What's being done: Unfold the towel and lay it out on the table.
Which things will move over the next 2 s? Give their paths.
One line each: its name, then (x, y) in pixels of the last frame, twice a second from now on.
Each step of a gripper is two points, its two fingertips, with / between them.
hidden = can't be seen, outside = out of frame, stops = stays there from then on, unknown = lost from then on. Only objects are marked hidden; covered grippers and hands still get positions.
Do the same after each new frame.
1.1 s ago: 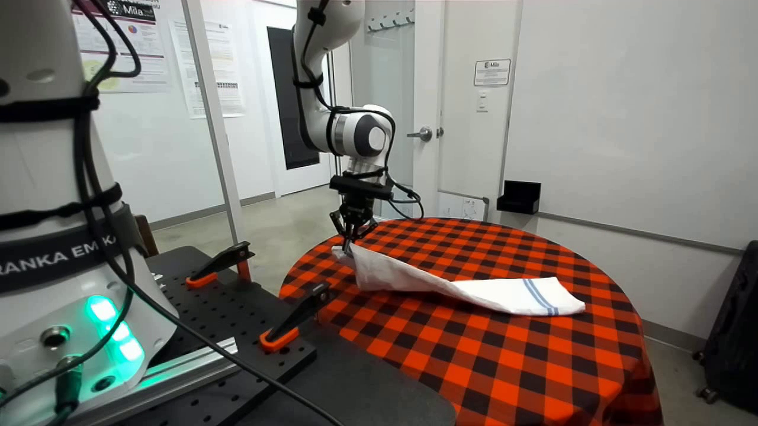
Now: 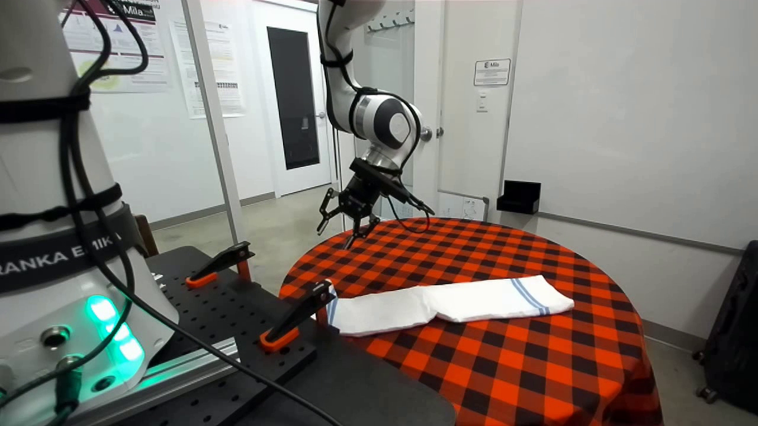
gripper: (344, 251)/(321, 238) (359, 244)/(326, 227) (417, 217)/(385, 206) (478, 203)/(439, 197) (509, 159)/(466, 150)

